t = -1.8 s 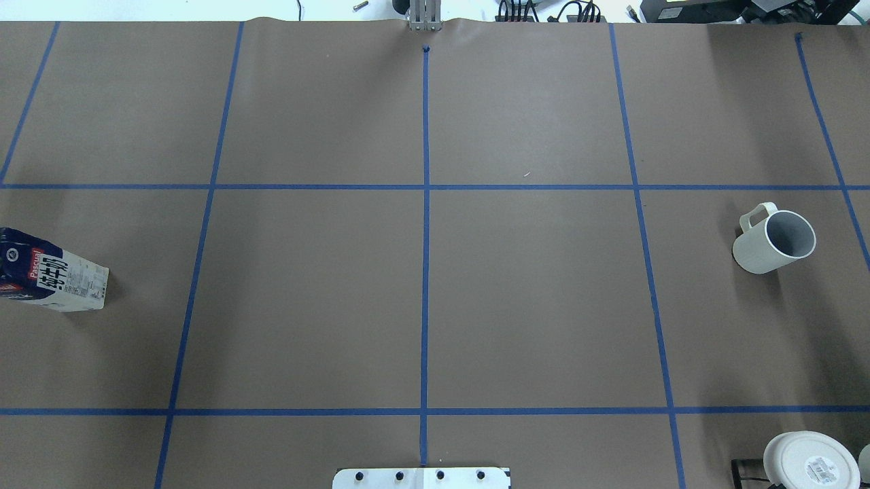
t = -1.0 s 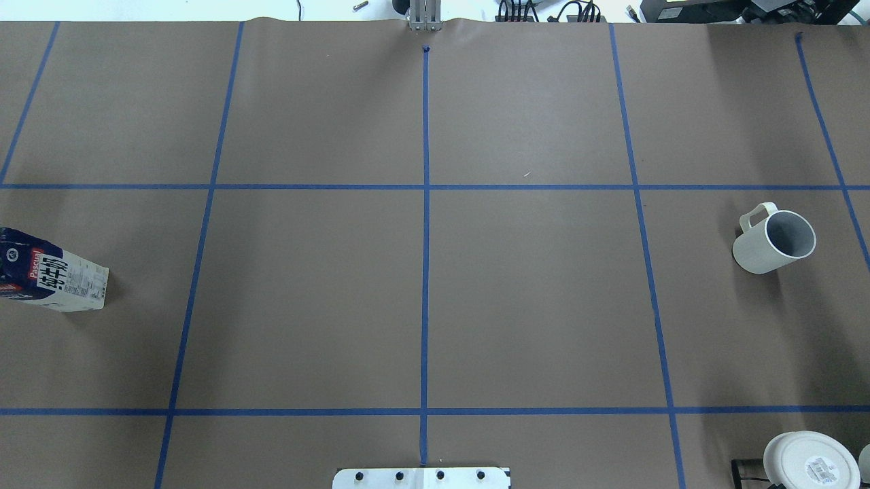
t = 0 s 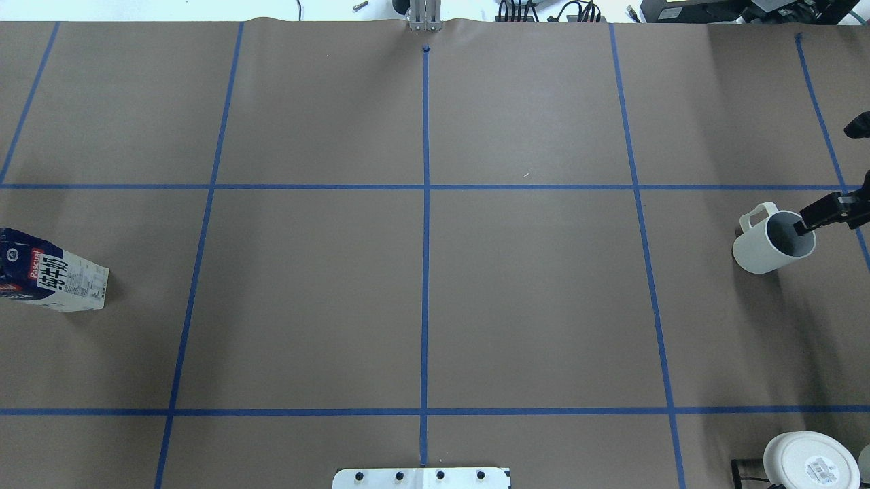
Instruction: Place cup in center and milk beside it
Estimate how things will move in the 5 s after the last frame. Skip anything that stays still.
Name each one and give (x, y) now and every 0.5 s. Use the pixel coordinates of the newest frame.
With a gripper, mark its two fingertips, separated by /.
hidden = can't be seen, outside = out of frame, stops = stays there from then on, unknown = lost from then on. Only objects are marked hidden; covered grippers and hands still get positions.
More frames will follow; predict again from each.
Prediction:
white mug: (774, 239) (754, 232) (735, 224) (572, 198) (450, 176) (436, 176) (426, 175) stops
blue and white milk carton: (49, 272) (49, 272) (49, 272) (49, 272) (49, 272) (49, 272) (49, 272) (49, 272) (49, 272) (49, 272) (68, 252)
robot's left gripper: outside outside outside outside outside outside outside outside outside/(17, 245) outside/(43, 253) (10, 248)/(42, 247)
robot's right gripper: (800, 230)/(849, 223) (780, 227)/(813, 224) (776, 221)/(778, 221) (598, 198)/(600, 199) (473, 175)/(475, 175) (450, 169)/(452, 169) (434, 163)/(456, 169) (509, 144)/(559, 160) (594, 158)/(646, 172) (607, 163)/(659, 176) (635, 163)/(687, 177)

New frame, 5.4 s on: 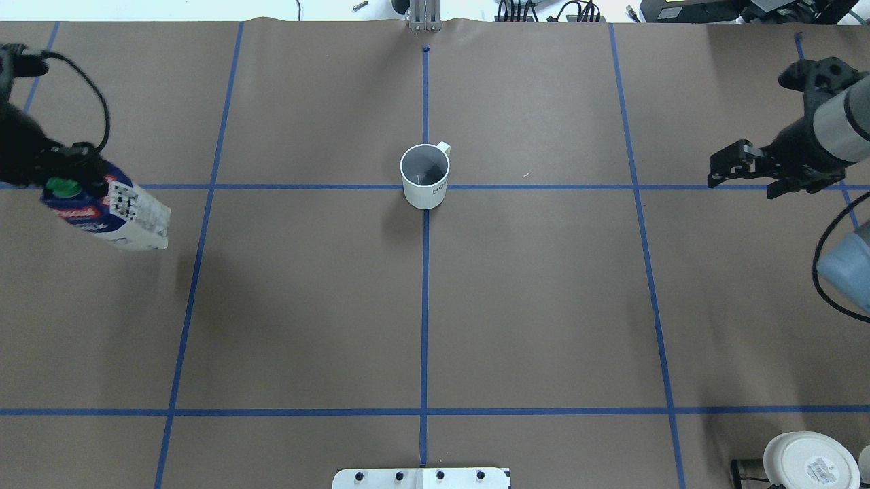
blue and white milk carton: (110, 208) (287, 200) (341, 200) (381, 201) stops
robot's left gripper: (74, 188)/(105, 186) (259, 165)/(290, 164) (353, 180)/(382, 180) (351, 174)/(398, 176) (195, 172)/(258, 179) outside/(29, 192) outside outside outside outside outside
robot's right gripper: (708, 181)/(763, 191) (775, 203)/(833, 205) (782, 206)/(840, 207) (782, 206)/(840, 207) (786, 203)/(845, 205) (810, 198)/(868, 198) (849, 211)/outside (847, 203)/outside (846, 202)/outside (847, 207)/outside (851, 213)/outside

